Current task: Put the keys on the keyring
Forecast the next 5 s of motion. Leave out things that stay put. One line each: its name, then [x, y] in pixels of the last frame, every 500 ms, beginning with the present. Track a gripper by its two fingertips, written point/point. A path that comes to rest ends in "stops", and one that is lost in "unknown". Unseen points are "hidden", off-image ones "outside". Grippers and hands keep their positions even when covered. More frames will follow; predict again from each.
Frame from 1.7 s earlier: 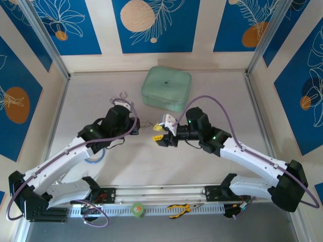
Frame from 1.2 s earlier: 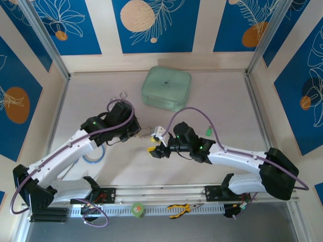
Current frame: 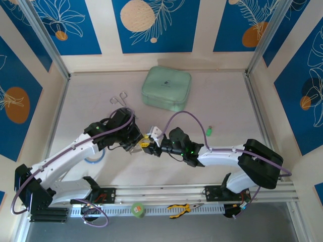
metal ring plate with split keyrings: [140, 145] [140, 146] [140, 146] [141, 146] [141, 147] [140, 147] [142, 147] [148, 147] [155, 146] [154, 150] [154, 152]
key with yellow tag: [143, 140] [143, 140] [142, 140] [142, 141] [142, 141] [142, 141] [144, 141] [151, 139] [158, 138] [158, 141] [155, 144]
robot's left gripper: [142, 139]/[142, 139] [140, 139]/[140, 139] [140, 140]/[140, 140] [141, 140]/[141, 140] [142, 140]/[142, 140] [142, 140]/[142, 140] [142, 140]/[142, 140] [125, 133]/[134, 126] [135, 131]/[139, 138] [150, 139]/[151, 146] [154, 143]/[154, 143]
robot's right gripper: [141, 143]/[144, 137] [143, 143]/[145, 139] [144, 143]/[145, 142] [146, 142]/[146, 142] [145, 145]/[147, 140] [144, 145]/[146, 139] [144, 141]/[145, 139] [149, 139]/[149, 139] [157, 138]/[157, 138] [158, 142]/[158, 142] [157, 143]/[157, 142]

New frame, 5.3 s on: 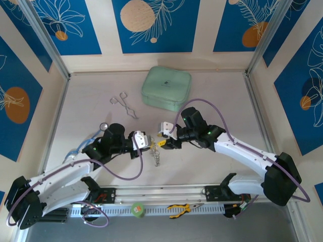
metal ring plate with split keyrings: [155, 151] [154, 148] [154, 146] [153, 144] [153, 143] [154, 144] [156, 146] stops
key with yellow tag: [152, 144] [150, 141] [150, 138] [149, 136] [149, 135] [150, 136] [152, 137] [153, 138] stops
robot's left gripper: [153, 143]/[153, 143] [152, 141]/[152, 141] [151, 138]/[151, 138] [151, 136]/[151, 136] [152, 134]/[152, 134] [154, 135]/[154, 135] [156, 138]/[156, 138] [157, 138]/[157, 138] [153, 135]/[155, 140] [153, 138]/[154, 141] [154, 140]/[154, 140]
robot's right gripper: [158, 143]/[159, 136] [157, 143]/[158, 138] [155, 139]/[158, 136] [156, 136]/[156, 136] [156, 135]/[159, 131] [161, 136]/[163, 127] [160, 139]/[161, 132] [159, 140]/[159, 137] [159, 138]/[159, 138] [157, 139]/[157, 139] [161, 137]/[162, 130]

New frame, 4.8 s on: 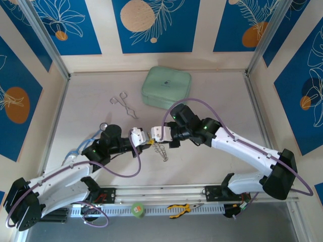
robot's right gripper: [158, 139]/[157, 138] [161, 140]/[162, 133] [160, 139]/[160, 137] [159, 138]/[159, 138] [159, 140]/[159, 133] [157, 137]/[157, 136] [157, 138]/[157, 138] [160, 138]/[161, 130] [160, 139]/[161, 133] [159, 136]/[159, 135] [158, 137]/[159, 133]

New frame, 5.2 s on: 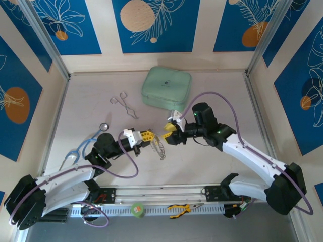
metal ring plate with split keyrings: [157, 144] [157, 144] [153, 145] [158, 143] [158, 143] [159, 144] [157, 144] [143, 146] [130, 148] [144, 153] [150, 155]
key with yellow tag: [152, 136] [153, 136] [154, 137] [154, 137] [154, 137] [154, 137] [155, 135] [146, 137] [136, 140] [161, 153] [172, 159]
robot's left gripper: [154, 135]/[154, 135] [155, 135]/[155, 135] [156, 134]/[156, 134] [156, 134]/[156, 134] [157, 133]/[157, 133] [157, 134]/[157, 134] [155, 134]/[156, 136] [124, 117]/[141, 129] [87, 120]/[108, 118] [95, 118]/[116, 118] [109, 118]/[129, 122]
robot's right gripper: [162, 137]/[164, 130] [160, 137]/[161, 132] [160, 136]/[160, 136] [160, 137]/[161, 130] [159, 144]/[160, 136] [160, 137]/[160, 136] [161, 135]/[161, 134] [155, 136]/[155, 136] [131, 140]/[131, 140] [161, 148]/[161, 148] [172, 150]/[173, 142]

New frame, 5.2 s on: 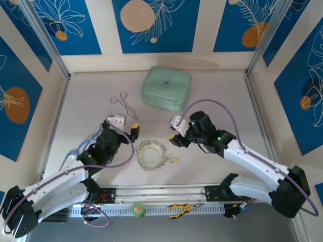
robot's left gripper: [116, 119]/[135, 124] [121, 128]/[139, 130] [126, 146]/[142, 145] [127, 144]/[143, 144] [127, 133]/[143, 135] [116, 139]/[131, 136] [99, 144]/[112, 135] [91, 147]/[103, 136] stops
robot's right gripper: [170, 137]/[175, 129] [176, 131]/[181, 130] [170, 138]/[174, 137] [167, 141]/[172, 140] [172, 119]/[178, 115] [155, 137]/[157, 130] [137, 151]/[139, 146] [136, 151]/[139, 146] [133, 153]/[136, 149] [135, 152]/[138, 148] [138, 152]/[139, 150]

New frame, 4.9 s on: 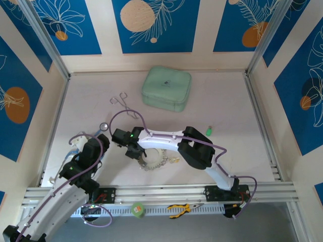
metal ring plate with split keyrings: [151, 155] [151, 154] [150, 152] [148, 145] [153, 154] [151, 155] stops
key with yellow tag: [174, 160] [173, 159] [169, 158] [157, 152] [160, 156] [159, 158] [157, 159] stops
robot's left gripper: [90, 147]/[101, 137] [90, 147]/[101, 138] [99, 133]/[113, 130] [121, 121]/[131, 129] [141, 136]/[143, 142] [146, 142]/[147, 147] [148, 146]/[148, 146] stops
robot's right gripper: [138, 152]/[139, 150] [137, 150]/[137, 150] [141, 142]/[141, 141] [153, 137]/[153, 137] [153, 142]/[153, 142] [150, 145]/[150, 145] [149, 146]/[149, 145] [154, 146]/[154, 140] [153, 146]/[153, 142] [151, 145]/[151, 145] [151, 146]/[151, 146]

